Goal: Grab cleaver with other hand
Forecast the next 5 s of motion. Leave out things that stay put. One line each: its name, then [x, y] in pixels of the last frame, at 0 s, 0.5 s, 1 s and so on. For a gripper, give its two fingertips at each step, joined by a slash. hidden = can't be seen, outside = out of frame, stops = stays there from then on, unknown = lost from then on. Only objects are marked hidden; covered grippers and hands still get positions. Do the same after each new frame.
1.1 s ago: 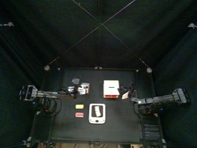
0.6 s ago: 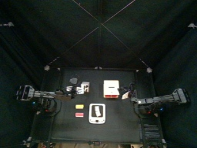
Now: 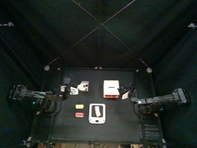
toy cleaver: [78, 87] [77, 89] [82, 95] [88, 103] [92, 106] [94, 106] stops
left gripper: [76, 86]/[76, 87] [74, 88]/[74, 90] [80, 94]/[79, 95] [87, 101]/[86, 103] [89, 104]/[89, 105] [91, 105]/[90, 106] [91, 106]/[91, 107] stops
right gripper: [118, 89]/[119, 92] [118, 89]/[119, 92] [117, 89]/[119, 93] [116, 89]/[118, 93] [113, 93]/[115, 98] [110, 97]/[112, 103] [107, 100]/[109, 106] [112, 90]/[109, 94] [117, 86]/[117, 94] [117, 88]/[115, 92] [111, 96]/[111, 101]

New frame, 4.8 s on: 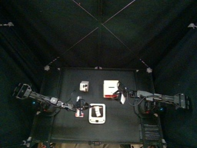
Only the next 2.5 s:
toy cleaver: [95, 107] [96, 107] [99, 107] [99, 104] stops
left gripper: [92, 106]/[91, 107] [93, 106]/[93, 107] [95, 106]/[95, 107] [95, 104]/[95, 105] stops
right gripper: [113, 94]/[112, 99] [110, 99]/[110, 104] [106, 101]/[106, 107] [106, 102]/[107, 108] [105, 103]/[106, 107] [105, 104]/[104, 106]

